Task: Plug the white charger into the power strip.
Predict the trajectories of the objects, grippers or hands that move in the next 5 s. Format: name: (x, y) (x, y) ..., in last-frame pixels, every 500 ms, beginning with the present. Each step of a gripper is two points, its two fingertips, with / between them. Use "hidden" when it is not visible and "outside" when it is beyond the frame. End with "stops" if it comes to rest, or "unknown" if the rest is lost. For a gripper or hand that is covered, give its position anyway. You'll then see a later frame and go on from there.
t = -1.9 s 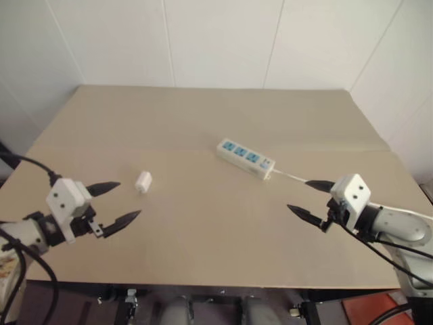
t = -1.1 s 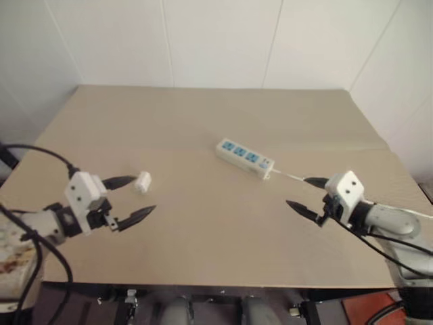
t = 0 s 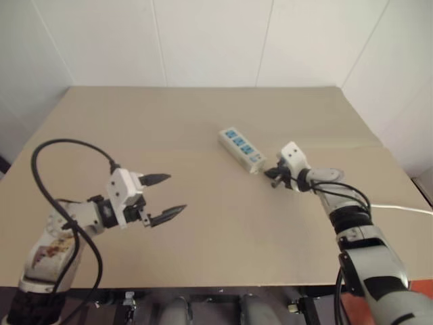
white power strip with blue sockets: (242, 150) (237, 166) (233, 182) (230, 192) (229, 192) (225, 195) (222, 197) (221, 199) (221, 202) (221, 210) (212, 211)
left gripper: (171, 176)/(187, 205) (174, 177)/(188, 206) (176, 177)/(190, 208) (179, 176)/(192, 208) (179, 177)/(193, 208) (179, 177)/(192, 208) (179, 177)/(192, 208) (178, 177)/(191, 208) (173, 172)/(186, 202) (149, 148)/(166, 174) (122, 136)/(152, 144)
right gripper: (266, 170)/(263, 173) (271, 180)/(264, 190) (275, 191)/(264, 207) (265, 187)/(249, 205) (249, 186)/(233, 203) (243, 192)/(227, 211) (241, 194)/(226, 213) (240, 197)/(226, 215) (240, 199)/(228, 218) (242, 202)/(232, 226) (234, 201)/(224, 227)

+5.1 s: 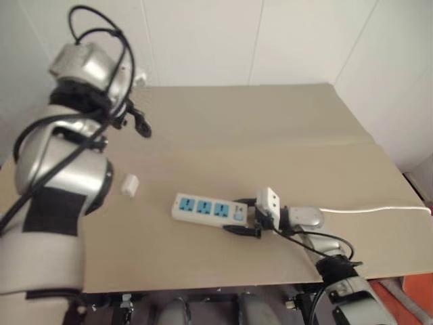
white charger: (130, 185) (134, 184) (134, 184) (137, 185) (159, 161) (200, 126) (224, 186) (228, 203) (221, 200) (221, 208) (224, 219)
white power strip with blue sockets: (210, 211) (212, 214) (212, 215) (213, 215) (213, 214) (213, 213) (211, 215) (211, 223) (210, 231) (206, 228) (206, 228)
left gripper: (116, 133)/(149, 137) (116, 169)/(146, 173) (120, 181)/(147, 186) (128, 181)/(147, 185) (154, 155)/(167, 158) (205, 115)/(210, 120) (232, 175)/(233, 189) (236, 194)/(237, 207) (229, 190)/(230, 204) (229, 198)/(230, 212) (230, 210)/(232, 222)
right gripper: (233, 201)/(222, 227) (234, 205)/(224, 232) (235, 207)/(224, 233) (235, 208)/(224, 233) (235, 207)/(224, 232) (234, 207)/(222, 231) (233, 207)/(220, 231) (235, 213)/(223, 239) (231, 216)/(225, 245) (228, 213)/(221, 240) (228, 213)/(221, 240)

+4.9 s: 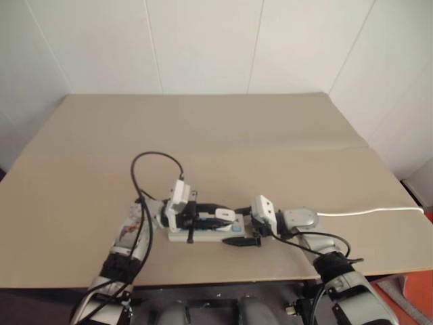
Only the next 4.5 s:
white charger: (224, 219) (223, 219) (224, 218) (222, 219) (221, 223) (212, 226) (209, 228) (213, 228) (220, 227) (229, 227)
white power strip with blue sockets: (206, 228) (206, 228) (206, 228) (206, 228) (205, 230) (201, 231) (198, 233) (201, 232) (207, 231) (215, 230)
left gripper: (231, 210)/(233, 222) (229, 210)/(231, 221) (230, 209)/(233, 220) (229, 210)/(231, 222) (227, 214)/(229, 226) (218, 217)/(221, 230) (214, 220)/(217, 233) (201, 209)/(203, 229) (186, 195)/(187, 222) (164, 185)/(166, 217)
right gripper: (228, 213)/(221, 240) (228, 213)/(221, 240) (228, 213)/(221, 241) (228, 213)/(221, 241) (227, 214)/(220, 242) (222, 215)/(216, 244) (219, 216)/(214, 245) (226, 216)/(221, 245) (234, 215)/(230, 245) (261, 217)/(257, 246)

